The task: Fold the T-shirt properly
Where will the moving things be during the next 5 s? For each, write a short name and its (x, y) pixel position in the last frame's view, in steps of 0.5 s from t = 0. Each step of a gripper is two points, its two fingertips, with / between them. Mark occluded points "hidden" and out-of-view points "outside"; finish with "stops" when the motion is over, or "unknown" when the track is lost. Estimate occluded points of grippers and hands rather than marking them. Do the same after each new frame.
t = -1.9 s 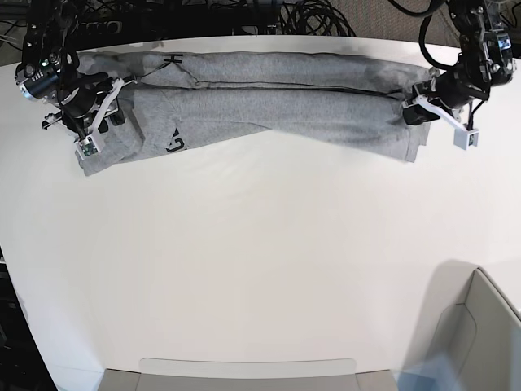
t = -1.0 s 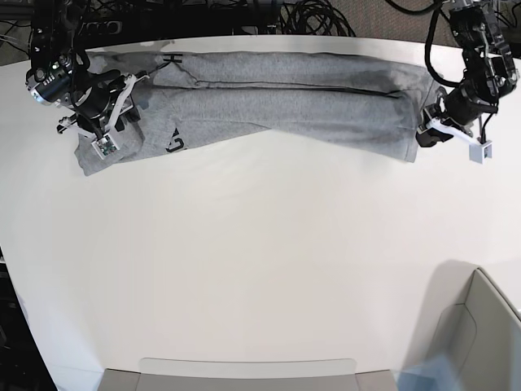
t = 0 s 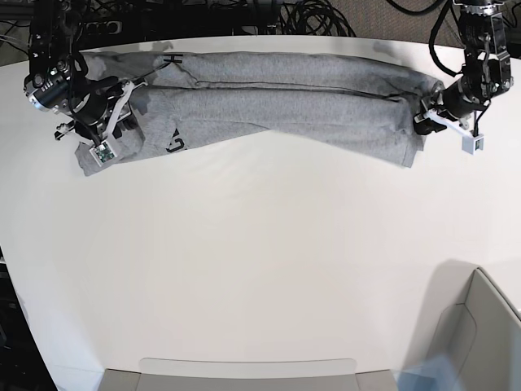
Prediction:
robot's left gripper: (417, 117)/(417, 117) (423, 124)/(423, 124) (419, 118)/(419, 118) (423, 118)/(423, 118) (436, 127)/(436, 127) (440, 115)/(440, 115) (411, 108)/(411, 108) (396, 100)/(396, 100) (448, 116)/(448, 116) (441, 131)/(441, 131) (413, 133)/(413, 133)
robot's right gripper: (129, 127)/(116, 134) (128, 128)/(115, 134) (128, 128)/(114, 134) (125, 128)/(112, 135) (125, 128)/(111, 135) (125, 128)/(111, 135) (123, 128)/(110, 135) (119, 128)/(106, 135) (99, 163)/(85, 167) (99, 157)/(85, 161) (112, 152)/(98, 157)

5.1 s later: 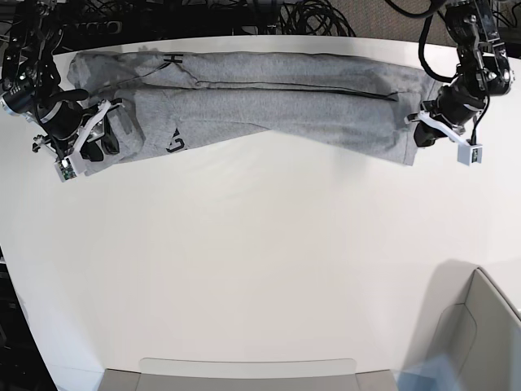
robot's left gripper: (413, 133)/(413, 133) (411, 122)/(411, 122) (411, 127)/(411, 127) (406, 136)/(406, 136) (421, 122)/(421, 122) (401, 98)/(401, 98) (400, 102)/(400, 102) (451, 101)/(451, 101) (461, 131)/(461, 131) (444, 127)/(444, 127) (429, 131)/(429, 131)
robot's right gripper: (111, 152)/(98, 157) (106, 154)/(93, 159) (102, 154)/(89, 159) (101, 159)/(87, 166) (103, 154)/(90, 159) (102, 159)/(89, 164) (102, 159)/(89, 165) (102, 159)/(89, 164) (103, 158)/(90, 164) (106, 153)/(93, 159) (106, 152)/(93, 158)

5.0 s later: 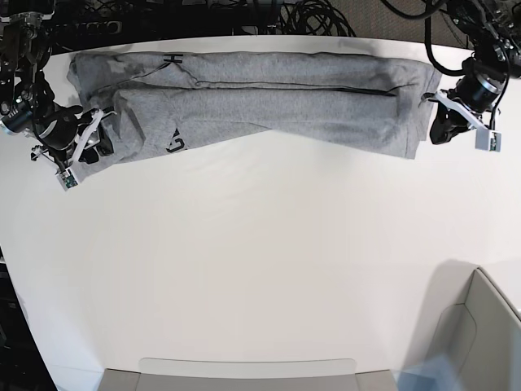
robot's left gripper: (429, 131)/(429, 131) (419, 104)/(419, 104) (412, 104)/(412, 104) (456, 194)/(456, 194) (469, 255)/(469, 255) (444, 128)/(444, 128) (431, 118)/(431, 118) (425, 87)/(425, 87) (399, 85)/(399, 85) (382, 80)/(382, 80) (382, 79)/(382, 79)
robot's right gripper: (106, 152)/(93, 158) (110, 145)/(98, 150) (111, 145)/(98, 150) (115, 145)/(103, 150) (131, 141)/(119, 148) (116, 143)/(103, 150) (108, 144)/(95, 151) stops

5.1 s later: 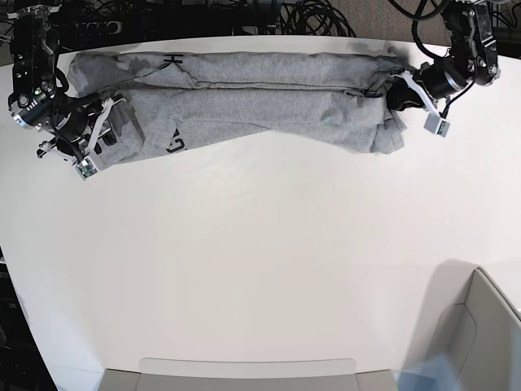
grey T-shirt: (234, 101) (263, 105) (292, 109) (280, 110) (263, 110) (262, 110) stops
robot's left gripper: (382, 79)/(382, 79) (431, 106)/(431, 106) (470, 128)/(470, 128) (413, 123)/(413, 123) (356, 122)/(356, 122) (331, 127)/(331, 127) (309, 121)/(309, 121) (309, 121)/(309, 121) (299, 115)/(299, 115) (307, 111)/(307, 111) (301, 116)/(301, 116)
robot's right gripper: (109, 144)/(96, 151) (109, 150)/(96, 157) (102, 160)/(89, 166) (104, 160)/(91, 165) (108, 158)/(95, 164) (121, 156)/(108, 163) stops

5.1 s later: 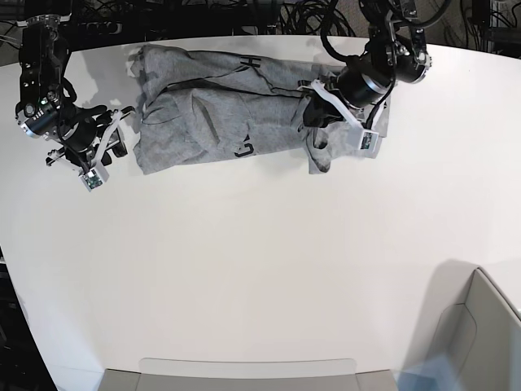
grey T-shirt: (258, 109) (257, 109) (256, 109) (256, 109) (258, 109) (269, 115) (243, 137) (228, 146) (228, 147) (247, 139) (248, 136)
robot's left gripper: (301, 116)/(301, 116) (300, 115)/(300, 115) (339, 121)/(339, 121) (337, 113)/(337, 113) (347, 112)/(347, 112) (347, 109)/(347, 109) (347, 111)/(347, 111) (348, 110)/(348, 110) (388, 111)/(388, 111) stops
robot's right gripper: (119, 154)/(106, 161) (119, 155)/(106, 161) (121, 171)/(108, 176) (108, 137)/(99, 142) (164, 101)/(156, 103) (197, 111)/(190, 113) (157, 159)/(155, 160) (121, 209)/(118, 210) (225, 172)/(222, 175) (277, 116)/(276, 119) (290, 106)/(281, 123)

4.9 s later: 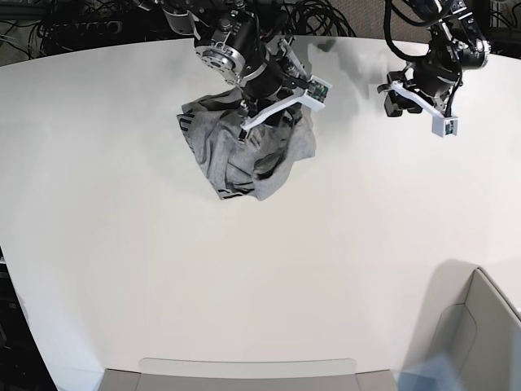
grey T-shirt: (248, 137) (248, 135) (248, 134) (248, 134) (248, 134) (249, 133) (250, 130) (255, 130) (259, 130) (264, 135) (270, 143)
robot's left gripper: (390, 108)/(390, 108) (390, 107)/(390, 107) (387, 109)/(387, 109) (382, 109)/(382, 109) (382, 109)/(382, 109) (382, 111)/(382, 111) (382, 110)/(382, 110) (382, 110)/(382, 110) (370, 152)/(370, 152) (247, 97)/(247, 97) (336, 154)/(336, 154)
robot's right gripper: (290, 112)/(281, 129) (228, 207)/(225, 209) (225, 94)/(225, 94) (283, 109)/(283, 110) (246, 127)/(246, 127) (300, 99)/(300, 99) (225, 178)/(225, 178) (339, 179)/(339, 180) (190, 222)/(190, 222) (148, 173)/(148, 173) (244, 98)/(244, 99)

